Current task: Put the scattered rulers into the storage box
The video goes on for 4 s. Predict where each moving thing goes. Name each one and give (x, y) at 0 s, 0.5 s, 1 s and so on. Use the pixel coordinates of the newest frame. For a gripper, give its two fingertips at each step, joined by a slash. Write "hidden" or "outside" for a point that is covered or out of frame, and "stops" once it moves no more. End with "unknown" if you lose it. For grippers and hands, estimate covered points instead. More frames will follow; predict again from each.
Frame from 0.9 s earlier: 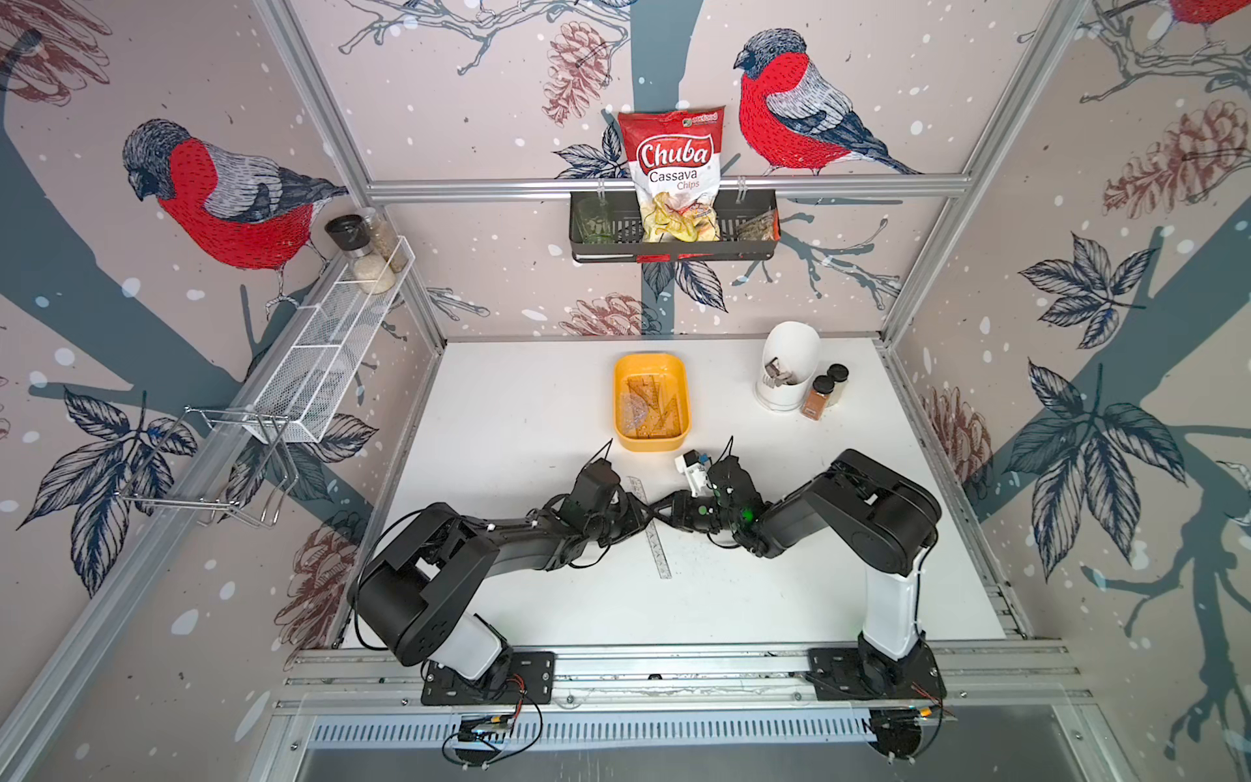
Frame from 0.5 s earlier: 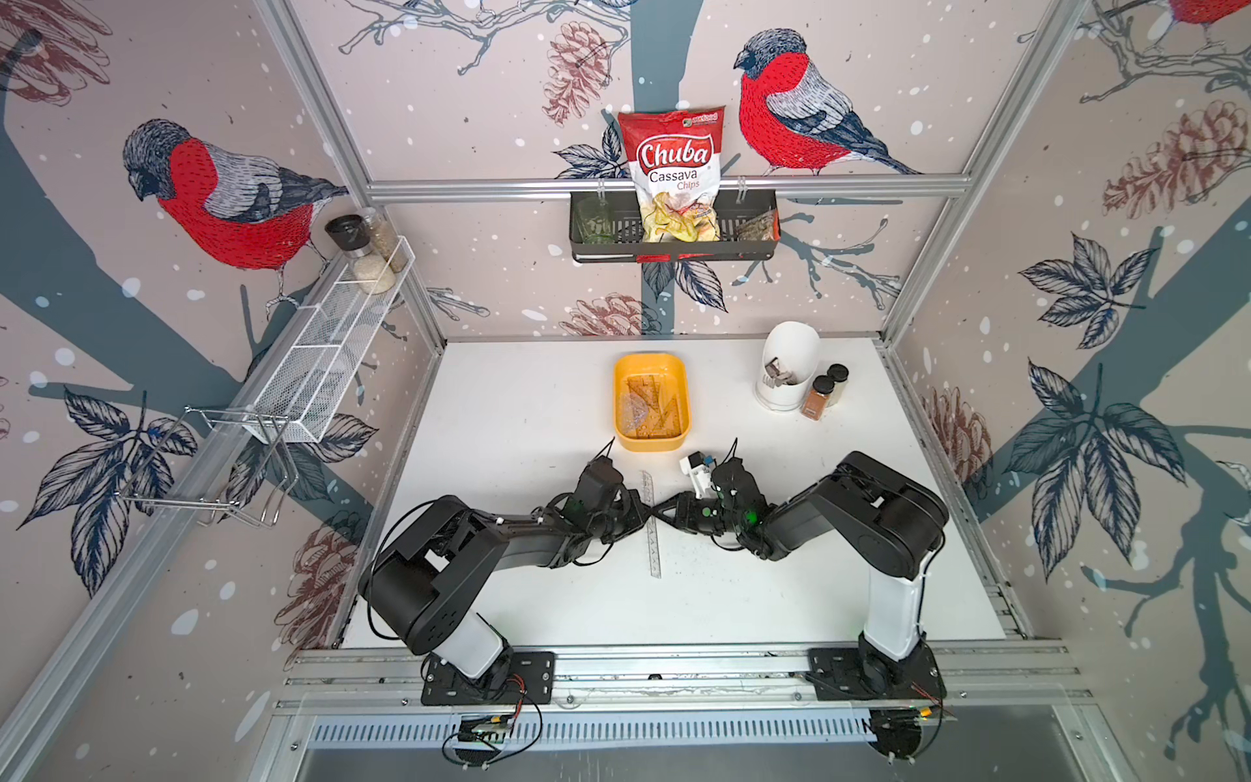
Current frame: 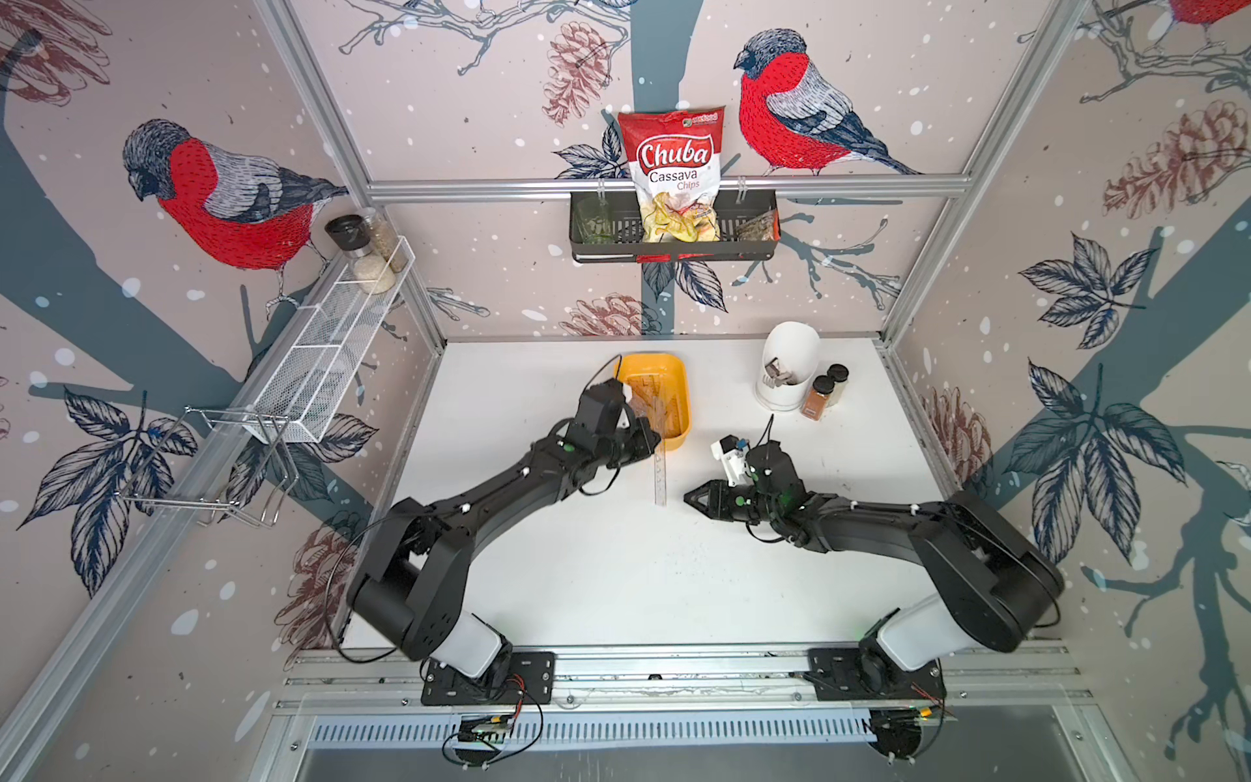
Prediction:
clear straight ruler: (659, 452) (672, 385) (662, 395) (661, 397) stops
robot's left gripper: (658, 437)/(659, 436) (678, 376)/(680, 375) (669, 392)/(670, 391) (663, 373)/(664, 373) (663, 386)/(664, 386) (640, 407)/(672, 394) (523, 438)/(568, 438) (490, 449)/(534, 447) (489, 438)/(533, 435)
robot's right gripper: (685, 497)/(691, 498) (704, 481)/(710, 482) (706, 485)/(711, 487) (703, 486)/(708, 488) (705, 485)/(709, 487) (712, 463)/(732, 467) (817, 435)/(864, 447) (848, 432)/(896, 448) (834, 426)/(881, 437)

